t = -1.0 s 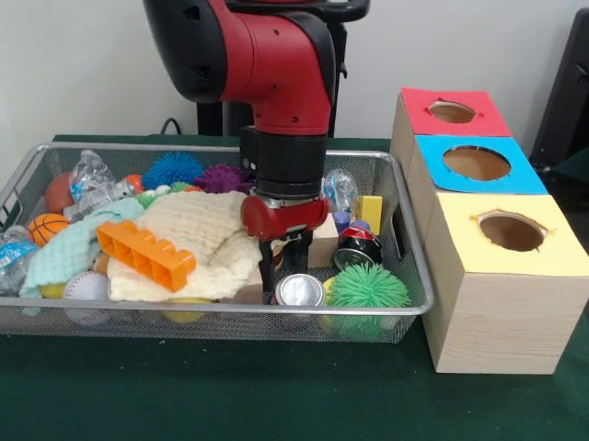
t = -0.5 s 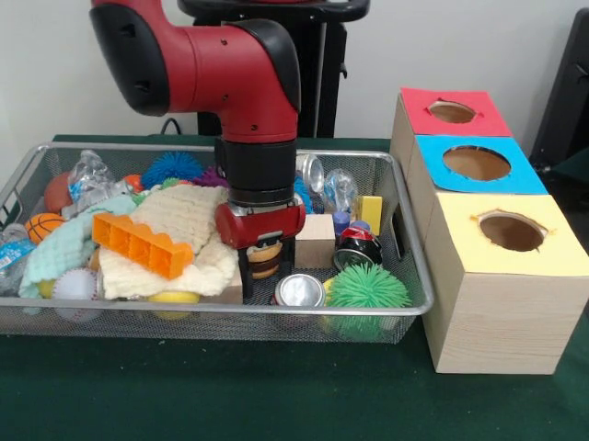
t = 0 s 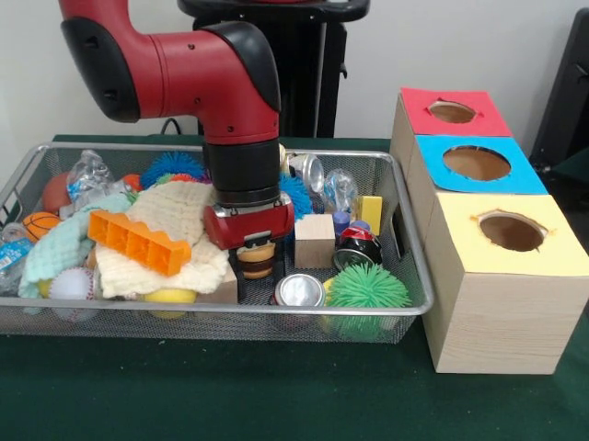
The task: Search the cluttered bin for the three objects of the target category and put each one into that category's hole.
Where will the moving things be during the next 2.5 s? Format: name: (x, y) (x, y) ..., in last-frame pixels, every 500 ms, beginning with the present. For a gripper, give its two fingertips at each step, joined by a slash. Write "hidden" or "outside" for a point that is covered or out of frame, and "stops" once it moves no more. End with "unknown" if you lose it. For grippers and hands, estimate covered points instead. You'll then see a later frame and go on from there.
cream knitted cloth: (166, 240) (164, 239) (164, 239) (166, 239) (164, 237) (179, 241)
gripper: (272, 288)/(243, 296) (272, 288)/(242, 296) (271, 286)/(243, 294) (270, 285)/(243, 292) (265, 276)/(236, 282) (285, 266)/(254, 271)

